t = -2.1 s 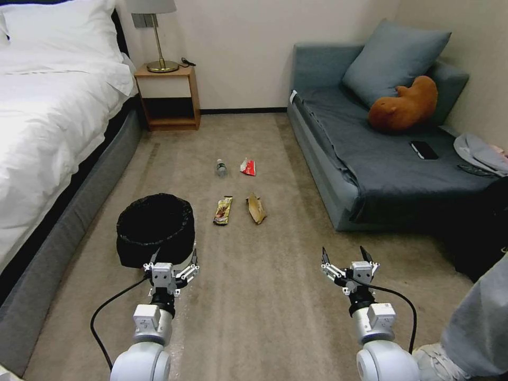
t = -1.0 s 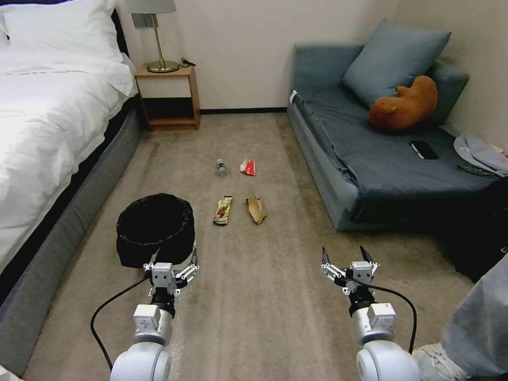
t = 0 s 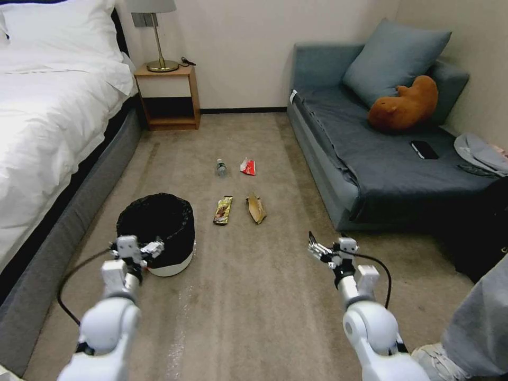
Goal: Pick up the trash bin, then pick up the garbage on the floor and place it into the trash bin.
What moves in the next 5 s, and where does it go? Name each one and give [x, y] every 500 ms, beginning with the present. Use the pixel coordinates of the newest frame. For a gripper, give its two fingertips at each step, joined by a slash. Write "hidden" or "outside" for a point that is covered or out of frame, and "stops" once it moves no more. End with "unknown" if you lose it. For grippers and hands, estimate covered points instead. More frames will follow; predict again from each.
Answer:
trash bin with black liner: [156, 234] [156, 234] [156, 234] [156, 234] [156, 234] [156, 234] [156, 234] [153, 233] [148, 233] [142, 229] [131, 216]
robot's left gripper: [128, 239]/[162, 237] [76, 211]/[114, 207] [68, 214]/[105, 209] [82, 215]/[114, 208] [79, 214]/[110, 206] [99, 214]/[128, 207] [108, 227]/[135, 220] [118, 230]/[138, 225] [115, 224]/[120, 223] [107, 216]/[109, 216] [96, 193]/[98, 193]
robot's right gripper: [344, 236]/[313, 235] [331, 221]/[302, 219] [335, 211]/[307, 210] [330, 217]/[303, 217] [331, 209]/[304, 210] [330, 216]/[303, 217] [333, 222]/[306, 222] [325, 221]/[298, 222] [320, 224]/[293, 224] [317, 228]/[291, 228] [316, 226]/[289, 228]

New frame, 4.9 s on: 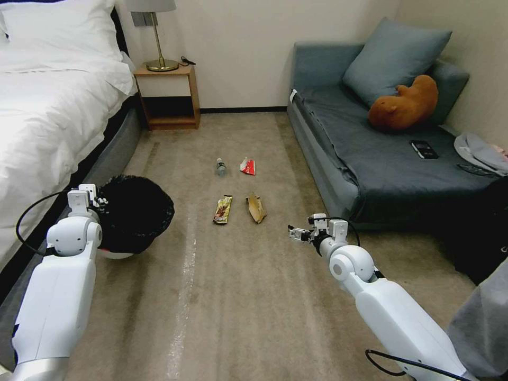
trash bin with black liner: [132, 217] [129, 214] [127, 223] [130, 228] [131, 227] [130, 227] [127, 226] [124, 224] [121, 224] stops
brown paper bag: [256, 209] [256, 209] [256, 209] [256, 209] [256, 209] [256, 212] [256, 214] [256, 216] [256, 219] [257, 224] [258, 230]
yellow snack wrapper: [223, 210] [223, 210] [223, 210] [223, 210] [223, 211] [222, 213] [222, 215] [222, 217] [221, 221] [221, 225] [221, 231]
robot's left gripper: [96, 196]/[99, 196] [92, 193]/[95, 193] [88, 205]/[90, 205] [93, 209]/[95, 209] [96, 208]/[98, 208] [93, 208]/[95, 208] [90, 207]/[92, 207] [86, 205]/[88, 205] stops
robot's right gripper: [316, 226]/[290, 227] [310, 230]/[283, 232] [296, 232]/[270, 234] [292, 231]/[267, 236] [293, 234]/[268, 239] [291, 236]/[266, 241] [289, 237]/[264, 243] [290, 238]/[265, 245] [286, 241]/[261, 248] [285, 242]/[260, 248] [283, 244]/[258, 251]

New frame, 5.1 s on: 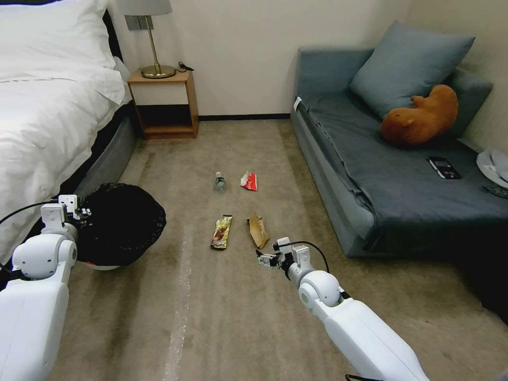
brown paper bag: [258, 231] [257, 240] [258, 247] [259, 256] [264, 267] [269, 280] [272, 294] [274, 304] stops
yellow snack wrapper: [221, 233] [219, 241] [219, 248] [219, 257] [222, 268] [224, 281] [226, 294] [226, 304] stops
robot's right gripper: [283, 244]/[258, 251] [280, 244]/[255, 252] [280, 246]/[255, 254] [280, 247]/[255, 255] [280, 248]/[255, 256] [278, 250]/[253, 258] [278, 251]/[253, 259] [278, 250]/[254, 259] [290, 241]/[266, 252] [282, 265]/[258, 277] [273, 282]/[250, 295]

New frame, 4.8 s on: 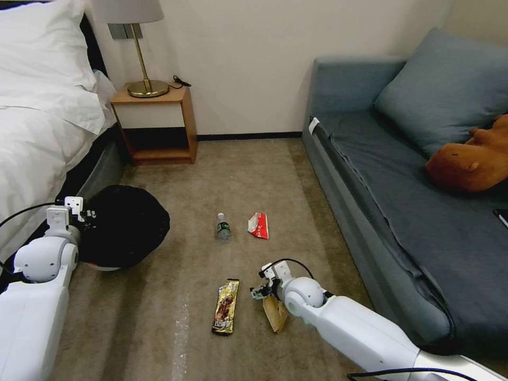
trash bin with black liner: [123, 228] [128, 229] [124, 229] [124, 229] [125, 228] [133, 225] [146, 227] [152, 228] [152, 227] [142, 227] [123, 231]
brown paper bag: [274, 306] [274, 306] [271, 307] [268, 303] [264, 299] [244, 259] [186, 209] [149, 214] [152, 230] [152, 242] [132, 245]
robot's left gripper: [87, 208]/[90, 208] [94, 208]/[96, 209] [90, 209]/[92, 209] [91, 207]/[93, 207] [90, 208]/[93, 208] [101, 206]/[103, 206] [119, 208]/[121, 208] [127, 209]/[130, 209] [129, 208]/[131, 209] [112, 206]/[114, 206] [86, 210]/[88, 210]
robot's right gripper: [276, 276]/[253, 288] [272, 285]/[250, 299] [267, 292]/[257, 298] [260, 295]/[259, 295] [258, 286]/[258, 286] [239, 245]/[238, 245] [181, 191]/[181, 191] [141, 198]/[141, 198] [150, 202]/[140, 206] [190, 207]/[167, 218] [229, 247]/[205, 262]

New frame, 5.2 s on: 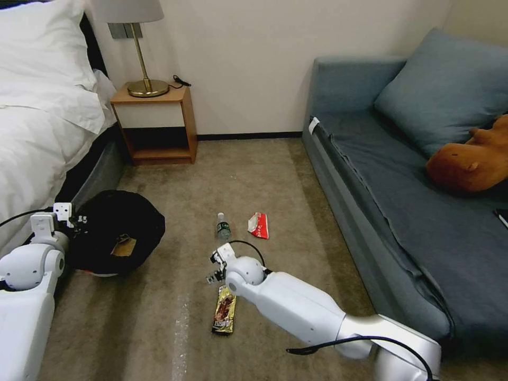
trash bin with black liner: [116, 233] [111, 231] [114, 232] [116, 233] [118, 230] [118, 226] [119, 224] [119, 223] [120, 222] [125, 220] [129, 218]
brown paper bag: [124, 246] [120, 244] [123, 244] [124, 245] [125, 243] [129, 239] [131, 237] [130, 236] [132, 235] [137, 233] [142, 231]
robot's left gripper: [81, 213]/[84, 213] [76, 212]/[79, 212] [80, 214]/[82, 214] [81, 214]/[84, 214] [83, 211]/[86, 211] [83, 210]/[86, 209] [84, 207]/[86, 207] [83, 206]/[86, 206] [84, 206]/[87, 206] [89, 203]/[91, 203] [94, 201]/[96, 201]
robot's right gripper: [235, 260]/[211, 275] [242, 270]/[220, 285] [240, 279]/[218, 295] [235, 283]/[215, 303] [238, 293]/[220, 311] [236, 298]/[222, 314] [232, 303]/[224, 312] [229, 306]/[228, 306] stops

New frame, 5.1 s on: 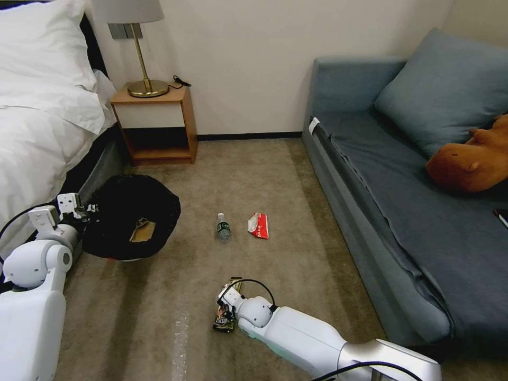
trash bin with black liner: [130, 217] [132, 214] [130, 214] [131, 214] [133, 214] [134, 215] [135, 216] [136, 217] [136, 219] [137, 222] [138, 224]
yellow snack wrapper: [228, 305] [228, 305] [228, 305] [228, 305] [228, 305] [228, 305] [227, 305] [225, 305] [225, 304] [223, 295] [221, 285]
robot's right gripper: [232, 301]/[228, 306] [240, 291]/[226, 307] [247, 290]/[229, 309] [245, 297]/[225, 315] [243, 301]/[222, 317] [244, 305]/[221, 319] [241, 307]/[221, 319] [236, 312]/[225, 319] [230, 316]/[227, 318] [229, 310]/[229, 311] [228, 295]/[228, 295]

